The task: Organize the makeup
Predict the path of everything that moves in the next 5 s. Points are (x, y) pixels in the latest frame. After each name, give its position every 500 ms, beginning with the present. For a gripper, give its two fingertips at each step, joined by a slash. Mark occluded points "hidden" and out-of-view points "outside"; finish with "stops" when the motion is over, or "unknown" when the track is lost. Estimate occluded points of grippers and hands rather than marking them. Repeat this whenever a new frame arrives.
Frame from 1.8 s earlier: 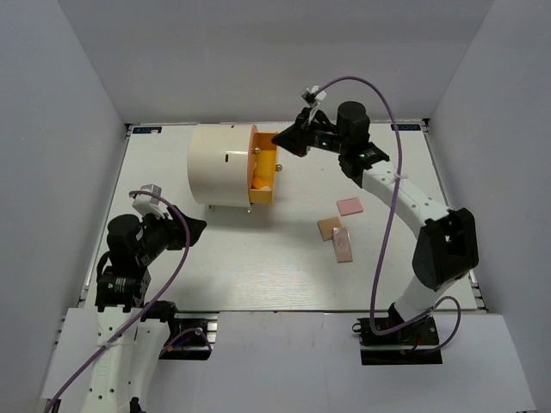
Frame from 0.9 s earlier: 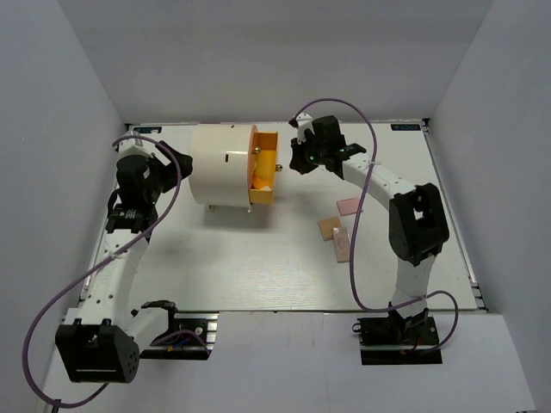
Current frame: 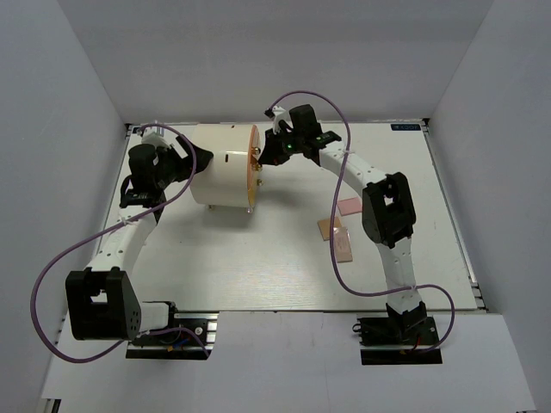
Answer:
cream round makeup organizer: (225, 166) (225, 166) (225, 166) (225, 166) (225, 166) (225, 166) (228, 165) (232, 164) (242, 162) stops
yellow drawer: (253, 169) (253, 169) (253, 169) (253, 169) (253, 169) (253, 169) (257, 169) (260, 169) (269, 169) stops
gray-green drawer: (256, 180) (256, 180) (256, 180) (256, 180) (256, 180) (256, 180) (260, 179) (264, 178) (274, 177) stops
robot's left gripper: (192, 162)/(211, 154) (191, 162)/(211, 153) (191, 162)/(210, 153) (191, 162)/(211, 154) (191, 162)/(211, 154) (191, 162)/(211, 154) (191, 162)/(211, 154) (191, 164)/(210, 155) (189, 167)/(209, 156) (197, 149)/(218, 147) (220, 134)/(245, 140)
robot's right gripper: (258, 163)/(258, 163) (262, 173)/(266, 171) (261, 181)/(267, 178) (257, 184)/(263, 182) (257, 186)/(260, 184) (257, 182)/(260, 181) (259, 182)/(261, 181) (266, 181)/(268, 180) (279, 181)/(281, 180) (281, 182)/(283, 180) (277, 178)/(279, 177)

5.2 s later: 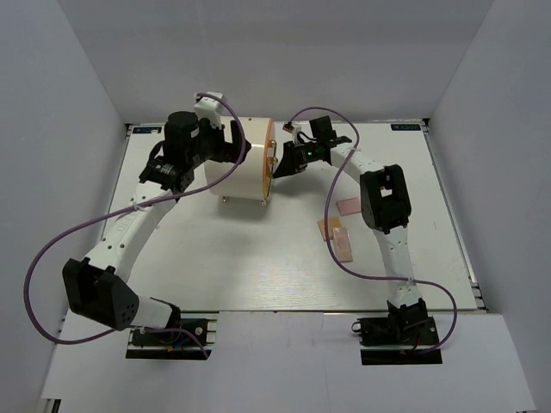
robot's left gripper: (223, 138)/(249, 144) (237, 140)/(265, 149) (241, 142)/(269, 151) (235, 144)/(263, 153) (235, 144)/(263, 152) (236, 141)/(264, 147) (247, 126)/(278, 130) (305, 175)/(321, 180) (313, 219)/(339, 225) (326, 247)/(352, 252) (332, 242)/(359, 244)
robot's right gripper: (274, 176)/(276, 175) (267, 176)/(269, 175) (267, 177)/(269, 176) (279, 181)/(281, 180) (291, 184)/(293, 183) (299, 192)/(304, 189) (318, 195)/(320, 193) (353, 195)/(370, 189) (367, 201)/(385, 198) (378, 197)/(396, 195) (381, 196)/(399, 195)

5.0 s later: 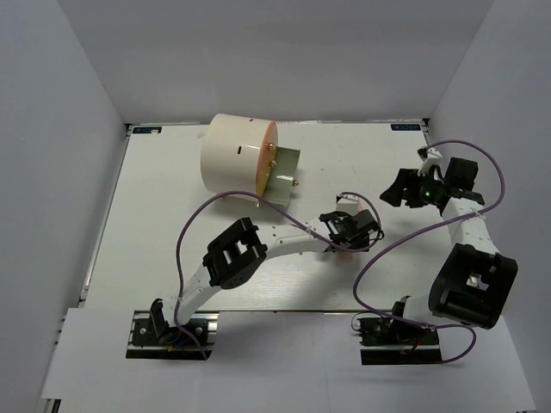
long rose makeup palette: (343, 244) (343, 244) hidden hidden hidden hidden hidden hidden (275, 182) stops
robot's left gripper: (332, 242)/(359, 244) (329, 244)/(351, 245) (328, 245)/(343, 246) (310, 240)/(326, 243) (286, 195)/(301, 197) (278, 172)/(291, 176) (268, 165)/(288, 172) (285, 166)/(293, 168) (229, 215)/(257, 218) (204, 240)/(230, 240) (202, 243)/(228, 243)
robot's right gripper: (381, 196)/(399, 195) (384, 194)/(401, 194) (384, 194)/(401, 194) (384, 195)/(400, 195) (383, 196)/(399, 195) (382, 196)/(399, 196) (382, 196)/(399, 195) (367, 204)/(383, 197) (348, 209)/(367, 202) (340, 208)/(360, 200) (339, 210)/(360, 202)

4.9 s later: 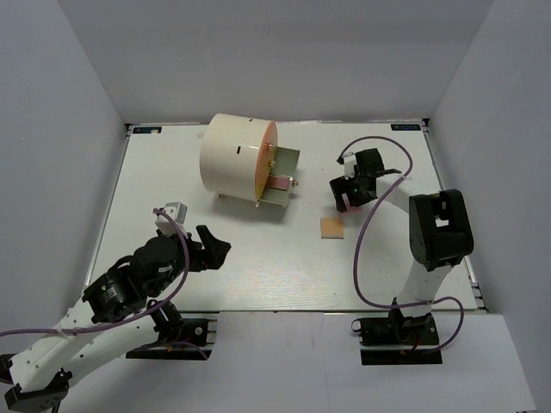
pink compact: (350, 206) (350, 205) (330, 191) (290, 169) (280, 184) (282, 179) stops
robot's right gripper: (339, 209)/(360, 201) (340, 208)/(359, 201) (321, 187)/(338, 178) (282, 174)/(292, 158) (272, 183)/(282, 166) (277, 177)/(289, 158) (310, 204)/(323, 190) (325, 234)/(331, 213) (327, 236)/(328, 214) (328, 243)/(329, 221) (326, 240)/(327, 222)

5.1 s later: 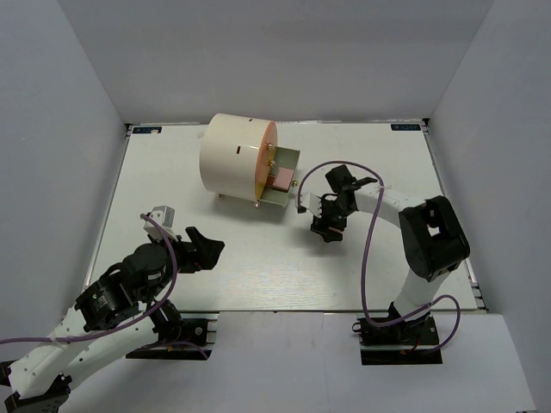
gray-green drawer: (281, 177) (281, 177) (281, 177) (281, 177) (281, 177) (281, 177) (280, 177) (273, 176) (269, 175) (264, 174) (264, 174)
pink compact: (282, 179) (282, 179) (282, 179) (283, 177) (283, 177) (283, 177) (283, 177) (272, 175) hidden hidden hidden
tan square compact: (331, 228) (302, 182) (277, 182) (270, 190) (270, 190) (270, 190) (270, 190) hidden hidden hidden hidden
robot's left gripper: (197, 243)/(223, 242) (197, 243)/(223, 242) (197, 243)/(223, 242) (197, 240)/(221, 238) (239, 180)/(245, 180) (205, 118)/(232, 108) (195, 130)/(218, 118) (203, 137)/(223, 126) (207, 140)/(226, 130) (205, 143)/(224, 133) (202, 145)/(221, 133)
robot's right gripper: (326, 240)/(327, 222) (289, 187)/(295, 169) (268, 179)/(276, 163) (268, 181)/(277, 166) (304, 161)/(304, 161) (320, 167)/(320, 167) (304, 165)/(304, 165) (283, 169)/(283, 169) (274, 167)/(274, 167) (267, 168)/(267, 168) (272, 171)/(272, 171)

